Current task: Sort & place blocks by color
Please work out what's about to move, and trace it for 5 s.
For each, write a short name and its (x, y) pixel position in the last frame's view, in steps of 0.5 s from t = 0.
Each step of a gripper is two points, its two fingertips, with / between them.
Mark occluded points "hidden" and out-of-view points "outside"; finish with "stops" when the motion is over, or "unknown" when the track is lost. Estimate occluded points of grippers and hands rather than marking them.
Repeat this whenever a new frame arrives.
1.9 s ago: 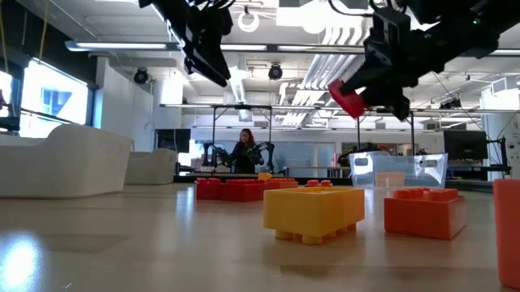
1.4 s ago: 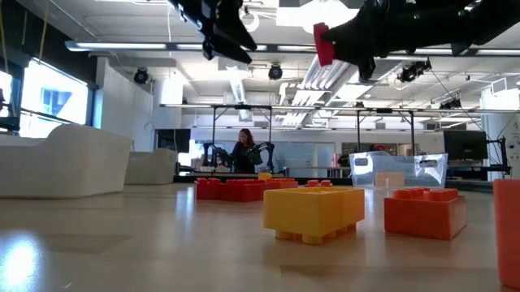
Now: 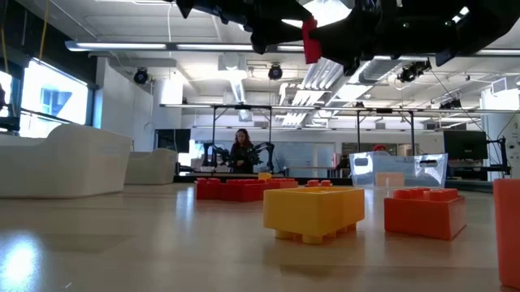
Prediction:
red toy block: (311, 41) (309, 39) (287, 57) (239, 67) (177, 73) (135, 78) (104, 82) (72, 87) (50, 103) (47, 117) hidden
robot's left gripper: (308, 34)/(311, 18) (308, 32)/(310, 21) (299, 47)/(299, 40) (246, 62)/(246, 56) (182, 62)/(182, 58) (143, 83)/(143, 79) (98, 84)/(99, 80) (82, 86)/(83, 80) (72, 103)/(71, 101) (67, 115)/(64, 115) (65, 116)/(59, 116)
robot's right gripper: (306, 37)/(305, 44) (304, 33)/(302, 41) (304, 41)/(302, 53) (305, 46)/(302, 57) (297, 51)/(294, 59) (301, 77)/(293, 82) (305, 131)/(290, 130) (312, 156)/(291, 153) (323, 164)/(299, 159) (333, 169)/(307, 164) (333, 169)/(306, 163)

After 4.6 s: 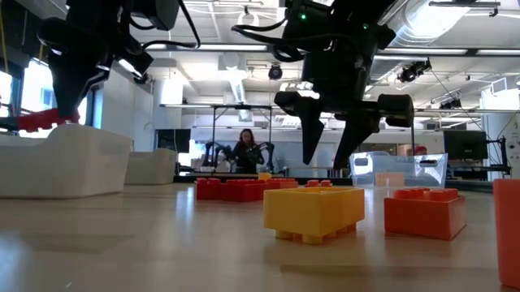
orange toy block: (317, 189) (317, 189) (316, 189) (314, 189) (285, 150) (245, 101) (225, 64) (219, 53) (216, 49) (208, 59) (181, 81)
robot's left gripper: (69, 116)/(65, 117) (63, 114)/(56, 112) (92, 80)/(85, 71) (118, 70)/(114, 65) (158, 68)/(157, 68) (178, 64)/(175, 64) (204, 48)/(203, 45) (211, 46)/(210, 43) (216, 43)/(216, 42) (213, 50)/(213, 48) (181, 74)/(181, 75)
robot's right gripper: (334, 170)/(308, 164) (333, 169)/(306, 163) (332, 190)/(306, 183) (327, 195)/(313, 191) (303, 161)/(292, 159) (253, 107)/(249, 106) (228, 67)/(226, 65) (225, 59)/(224, 57) (220, 53)/(221, 53) (221, 55)/(222, 55) (248, 77)/(242, 77)

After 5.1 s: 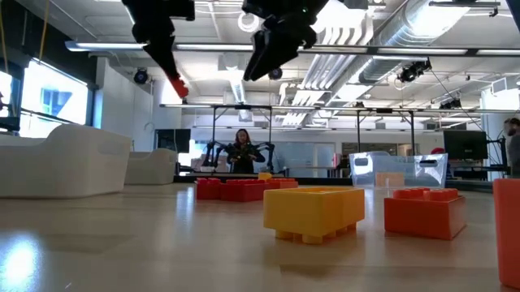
orange toy block: (177, 84) (147, 107) (149, 116) (147, 136) (137, 156) hidden hidden hidden hidden hidden hidden
yellow toy block: (314, 213) (314, 213) (314, 213) (314, 213) (314, 213) (314, 213) (314, 213) (314, 213) (314, 213) (299, 203) (256, 136)
robot's left gripper: (176, 77)/(176, 78) (147, 100)/(149, 103) (148, 112)/(153, 114) (147, 132)/(152, 134) (135, 139)/(142, 143) (127, 136)/(136, 139) (144, 103)/(152, 98) (146, 90)/(152, 82) (147, 89)/(153, 82) (148, 89)/(153, 82) (169, 76)/(164, 69)
robot's right gripper: (252, 80)/(245, 80) (279, 83)/(267, 89) (287, 86)/(275, 93) (289, 84)/(278, 93) (298, 52)/(280, 71) (309, 1)/(278, 27) (313, 17)/(272, 40) (330, 142)/(281, 147) (360, 224)/(300, 214) (333, 224)/(309, 219) (258, 146)/(254, 142)

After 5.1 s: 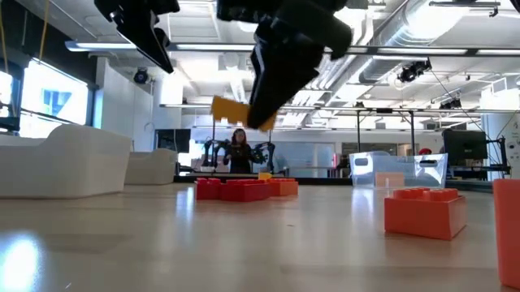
yellow toy block: (243, 114) (284, 53) (326, 47) (359, 77) (371, 109) (377, 132) (382, 154) (387, 175) (388, 179) stops
robot's left gripper: (172, 71)/(166, 64) (172, 64)/(163, 55) (169, 58)/(160, 46) (182, 46)/(174, 32) (195, 56)/(186, 45) (203, 87)/(193, 80) (203, 104)/(201, 94) (205, 120)/(205, 112) (212, 117)/(196, 116) (220, 129)/(197, 134) (224, 157)/(197, 164)
robot's right gripper: (252, 125)/(250, 123) (281, 60)/(285, 57) (327, 49)/(333, 47) (359, 84)/(365, 83) (373, 115)/(379, 113) (378, 138)/(384, 136) (379, 153)/(386, 150) (379, 155)/(390, 150) (386, 145)/(395, 138) (370, 121)/(381, 116) (350, 112)/(361, 109)

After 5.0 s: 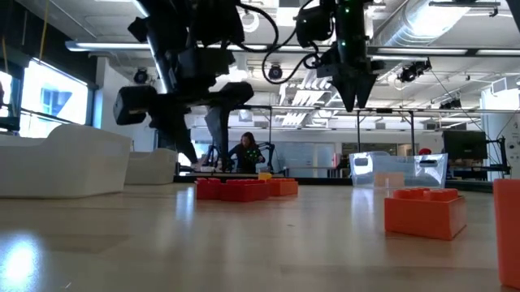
red toy block: (215, 189) (215, 189) (215, 189) (214, 188) (209, 173) (188, 135) (132, 100) (74, 114) (46, 128) (40, 130) hidden
robot's left gripper: (224, 157)/(197, 164) (222, 181)/(194, 188) (225, 192)/(198, 200) (217, 193)/(204, 197) (212, 174)/(201, 178) (193, 138)/(182, 141) (138, 103)/(125, 105) (82, 117)/(67, 119) (60, 131)/(45, 133) (56, 132)/(33, 134) (60, 132)/(32, 135)
robot's right gripper: (350, 112)/(361, 109) (347, 111)/(357, 108) (346, 110)/(357, 108) (343, 106)/(353, 104) (349, 95)/(356, 96) (364, 80)/(363, 85) (375, 64)/(368, 73) (372, 57)/(364, 67) (345, 56)/(341, 65) (328, 57)/(327, 66) (320, 65)/(320, 73)

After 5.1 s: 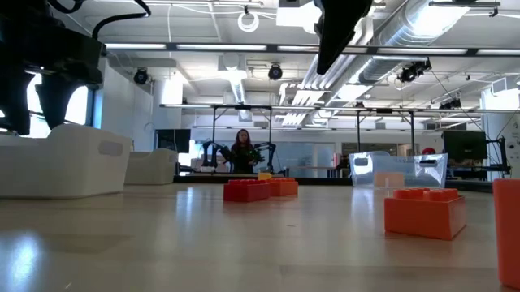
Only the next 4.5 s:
orange toy block: (280, 187) (280, 187) (280, 187) (280, 187) (280, 187) (280, 187) (281, 187) (289, 187) (291, 166) (279, 114)
robot's left gripper: (56, 133)/(26, 135) (52, 133)/(22, 134) (75, 106)/(47, 102) (76, 104)/(49, 101) (82, 103)/(55, 99) (83, 102)/(57, 98) (83, 102)/(57, 98) (86, 101)/(61, 97) (92, 100)/(66, 95) (125, 87)/(105, 84)
robot's right gripper: (322, 66)/(320, 74) (316, 80)/(311, 85) (302, 90)/(293, 91) (301, 130)/(285, 127) (297, 161)/(277, 156) (293, 182)/(271, 175) (291, 194)/(271, 187) (292, 194)/(287, 190) (300, 178)/(296, 174) (280, 119)/(278, 117)

